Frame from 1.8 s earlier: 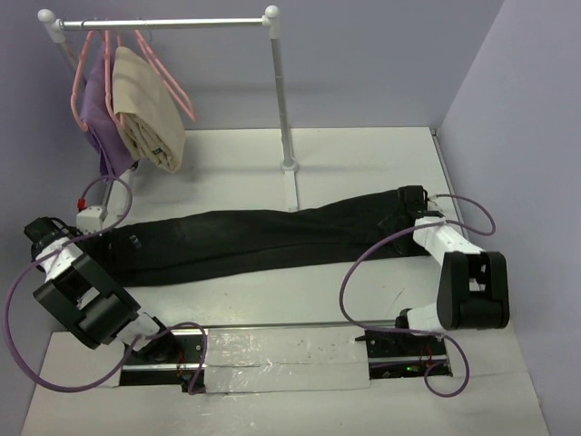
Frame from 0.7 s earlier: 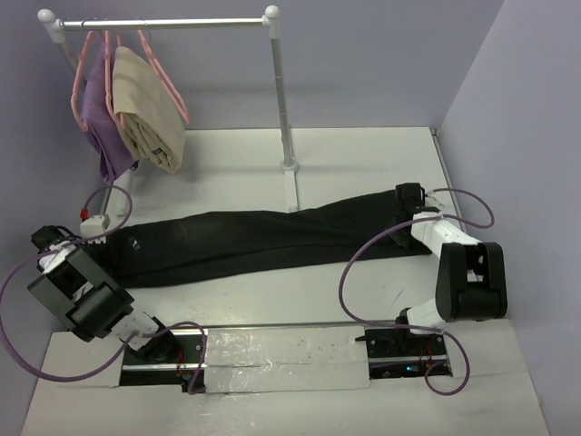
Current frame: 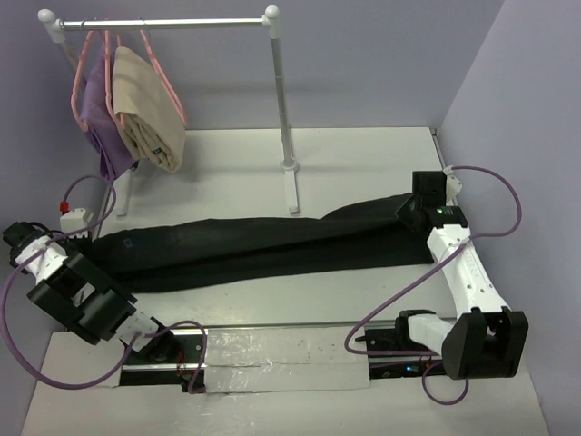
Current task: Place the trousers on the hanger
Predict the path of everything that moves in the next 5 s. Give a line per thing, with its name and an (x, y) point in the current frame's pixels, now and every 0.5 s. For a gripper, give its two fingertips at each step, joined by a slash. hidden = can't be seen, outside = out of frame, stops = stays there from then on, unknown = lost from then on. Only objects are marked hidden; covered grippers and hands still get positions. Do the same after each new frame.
black trousers: (254, 248) (254, 254) (253, 255) (248, 256) (239, 250) (233, 241) (252, 237) (269, 235) (284, 239) (295, 243) (300, 246)
robot's left gripper: (98, 262)/(98, 262) (85, 278)/(99, 279) (68, 276)/(98, 273) (94, 284)/(98, 283) (84, 277)/(87, 276) (106, 207)/(109, 208) (173, 182)/(175, 183) (231, 173)/(232, 174) (282, 186)/(284, 187) (315, 205)/(316, 207) (334, 223)/(335, 224)
robot's right gripper: (406, 217)/(406, 217) (397, 243)/(415, 255) (392, 223)/(412, 236) (384, 223)/(404, 234) (380, 223)/(400, 234) (348, 220)/(367, 228) (321, 234)/(339, 241) (327, 221)/(345, 229) (360, 215)/(377, 226) (365, 225)/(383, 236) (370, 230)/(387, 242)

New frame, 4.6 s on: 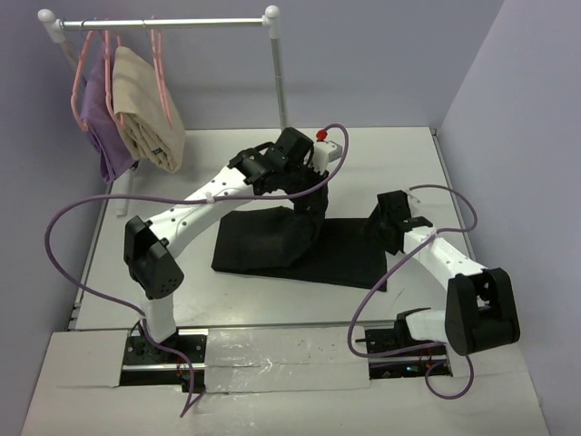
pink hanger: (161, 76) (160, 76) (160, 76) (160, 76) (160, 76) (160, 76) (165, 69) (156, 58) (160, 76) (178, 109) (199, 146)
robot's left gripper: (319, 207)/(321, 208) (338, 228)/(345, 235) (333, 220)/(348, 245) (214, 222)/(231, 235) (118, 106)/(164, 118) (150, 81)/(185, 87) (156, 90)/(170, 92) (157, 90)/(157, 90) (153, 98)/(153, 98) (168, 126)/(168, 126) (187, 176)/(187, 176)
robot's right gripper: (365, 234)/(382, 245) (376, 226)/(393, 239) (411, 204)/(430, 220) (370, 235)/(389, 245) (365, 227)/(384, 237) (365, 232)/(384, 242) (364, 232)/(382, 241) (364, 232)/(382, 241) (364, 231)/(383, 240) (362, 231)/(381, 240) (292, 189)/(306, 195)

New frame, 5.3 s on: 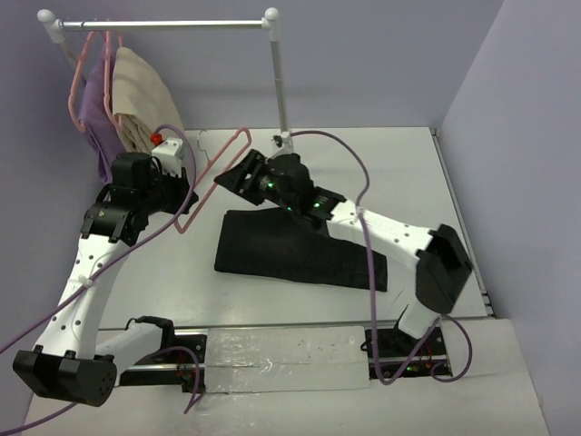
black trousers: (300, 249) (300, 249) (300, 249) (300, 249) (300, 249) (300, 249) (301, 249) (304, 249) (309, 250) (313, 250) (319, 251)
pink hanger: (212, 179) (215, 182) (216, 186) (218, 189) (224, 200) (233, 231) (232, 237) (243, 238) (252, 240) (257, 241) (261, 242)
robot's left gripper: (197, 196)/(197, 196) (200, 199)/(200, 199) (202, 204)/(202, 204) (203, 205)/(203, 205) (197, 208)/(222, 220) (192, 200)/(217, 209) (197, 207)/(218, 213) (186, 211)/(207, 213) (226, 237)/(244, 237) (243, 236)/(243, 236) (253, 231)/(257, 232)
robot's right gripper: (217, 178)/(229, 186) (202, 187)/(212, 195) (207, 186)/(215, 194) (197, 182)/(201, 187) (209, 201)/(210, 202) (216, 243)/(218, 244) (214, 244)/(216, 245) (230, 243)/(232, 244) (239, 246)/(241, 247) (246, 246)/(247, 247) (253, 248)/(254, 249)

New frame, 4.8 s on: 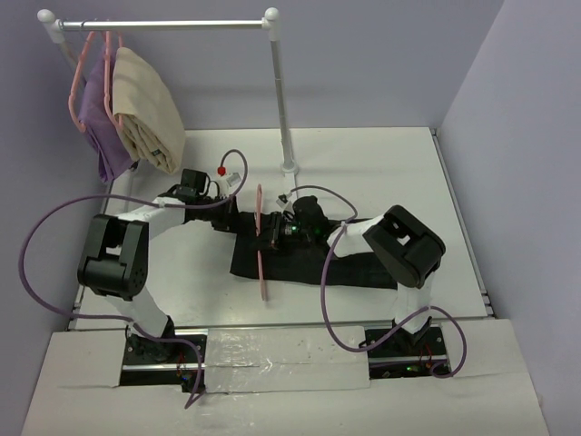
robot's left gripper: (249, 232)/(249, 232) (256, 228)/(261, 229) (264, 222)/(269, 221) (270, 217)/(271, 216) (269, 219)/(269, 219) (268, 219)/(268, 219) (268, 219)/(268, 219) (266, 220)/(266, 220) (266, 220)/(266, 220) (264, 220)/(264, 220) (261, 219)/(261, 219)
robot's right gripper: (249, 248)/(250, 249) (254, 250)/(255, 250) (254, 249)/(255, 250) (252, 247)/(254, 247) (258, 246)/(264, 247) (273, 220)/(282, 222) (271, 211)/(279, 216) (267, 212)/(276, 218) (265, 217)/(266, 217) (268, 215)/(268, 215) (275, 210)/(275, 210)

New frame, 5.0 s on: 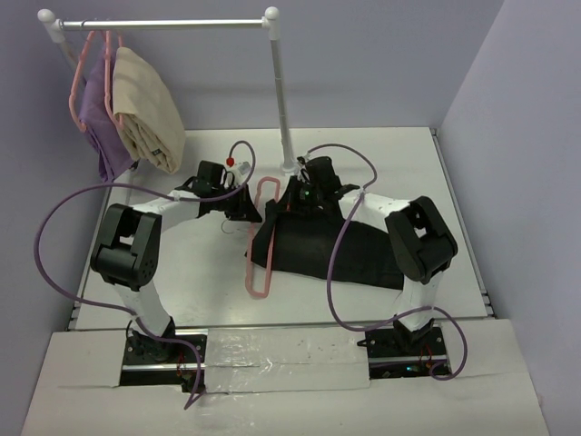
black trousers: (327, 246) (318, 230) (310, 219) (310, 218) (312, 221) (315, 213) (315, 210) (308, 212) stops
pink hanger: (261, 236) (263, 229) (264, 228) (264, 229) (267, 229) (272, 222) (272, 220) (266, 221) stops
robot's left gripper: (260, 219)/(260, 219) (265, 210)/(265, 210) (264, 212)/(264, 212) (263, 213)/(263, 213) (267, 212)/(267, 212) (270, 204)/(270, 204) (272, 203)/(272, 203) (267, 204)/(267, 204) (267, 205)/(267, 205) (266, 205)/(266, 205) (258, 204)/(266, 206)
robot's right gripper: (275, 210)/(275, 210) (270, 196)/(270, 196) (293, 185)/(293, 185) (345, 207)/(345, 207) (353, 217)/(353, 217) (358, 202)/(358, 202) (355, 201)/(356, 201) (362, 180)/(381, 188) (262, 230)/(277, 230) (243, 235)/(256, 237) (246, 238)/(248, 238)

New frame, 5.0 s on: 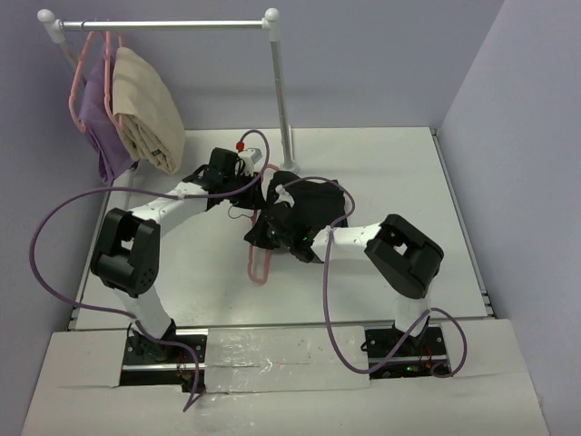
black trousers: (306, 212) (294, 210) (270, 197) (246, 170) (235, 156) (219, 143) (233, 147) (222, 164) (211, 160) (202, 144) (193, 124)
pink hanger: (263, 223) (255, 221) (239, 198) (222, 166) (212, 146) (206, 134) (211, 133) (196, 138) (192, 134) (185, 117) (170, 94)
robot's left gripper: (259, 204)/(266, 206) (235, 159)/(260, 166) (158, 122)/(186, 128) (182, 183)/(208, 196) (181, 180)/(200, 188) (179, 176)/(193, 181) (194, 168)/(194, 168) (184, 161)/(184, 161) (181, 153)/(181, 153) (171, 135)/(171, 135) (156, 107)/(156, 107)
robot's right gripper: (247, 237)/(248, 238) (241, 241)/(243, 241) (223, 216)/(224, 217) (200, 169)/(202, 170) (190, 158)/(191, 159) (185, 145)/(187, 147) (188, 139)/(190, 140) (189, 131)/(196, 137) (198, 125)/(205, 131) (216, 139)/(223, 145) (229, 138)/(236, 143)

